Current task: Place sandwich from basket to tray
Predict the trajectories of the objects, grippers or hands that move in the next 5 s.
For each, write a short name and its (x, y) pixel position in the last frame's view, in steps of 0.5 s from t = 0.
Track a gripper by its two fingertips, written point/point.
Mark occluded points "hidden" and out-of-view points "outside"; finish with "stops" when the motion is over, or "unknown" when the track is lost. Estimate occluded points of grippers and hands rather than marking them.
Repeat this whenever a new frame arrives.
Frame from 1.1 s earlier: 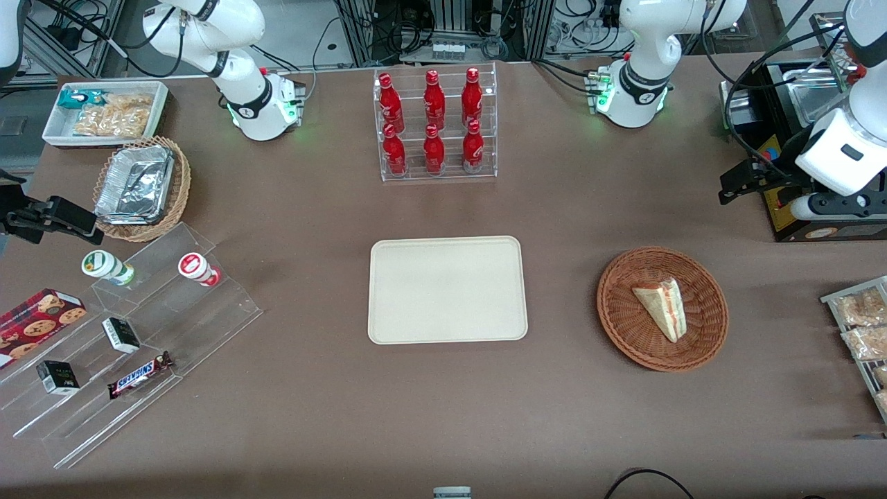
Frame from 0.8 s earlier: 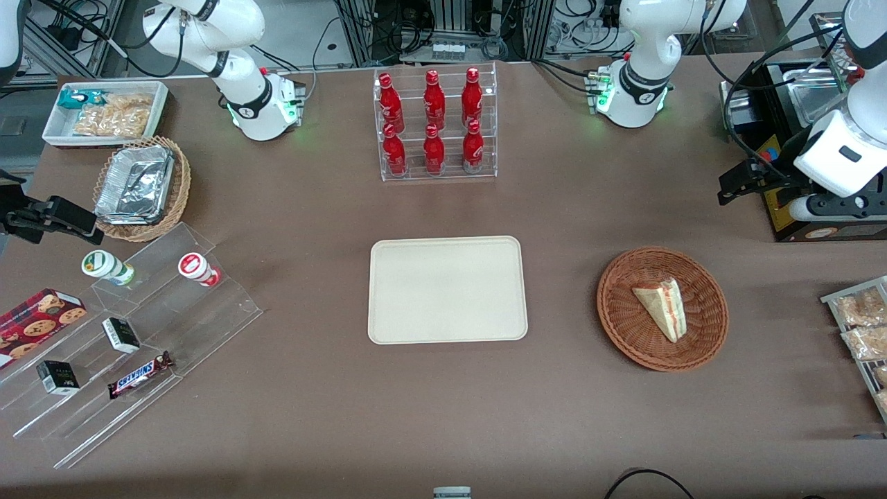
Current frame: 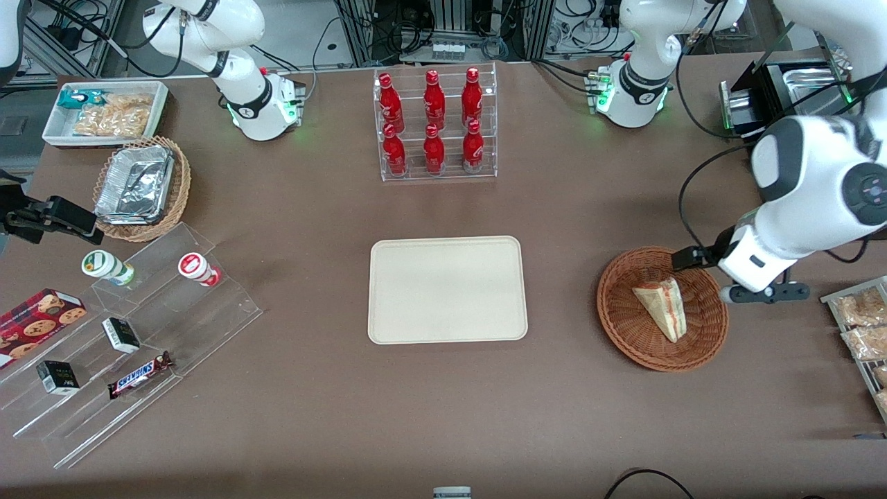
triangular sandwich: (663, 308) (663, 308) (662, 308) (661, 302) (631, 302) hidden (462, 304) (448, 297) (438, 291) stops
gripper: (677, 268)/(721, 265) (661, 296)/(699, 285) (653, 308)/(686, 293) (661, 297)/(672, 291) (652, 294)/(659, 293) (560, 298)/(567, 298) (476, 293)/(482, 293) (446, 288)/(451, 288) (437, 280)/(442, 280) (439, 280)/(445, 281) (430, 282)/(453, 282)

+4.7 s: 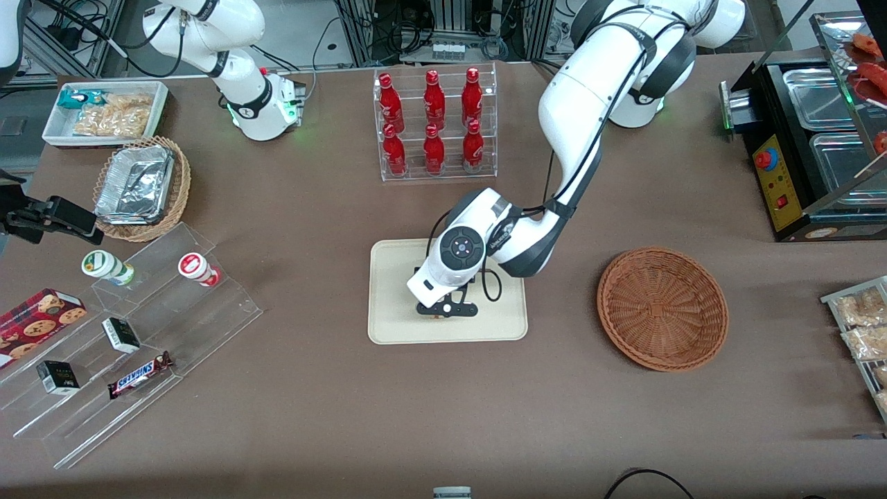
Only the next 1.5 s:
gripper: (439, 280)/(447, 281) (426, 280)/(460, 279) (492, 287)/(534, 280) (598, 267)/(646, 266)

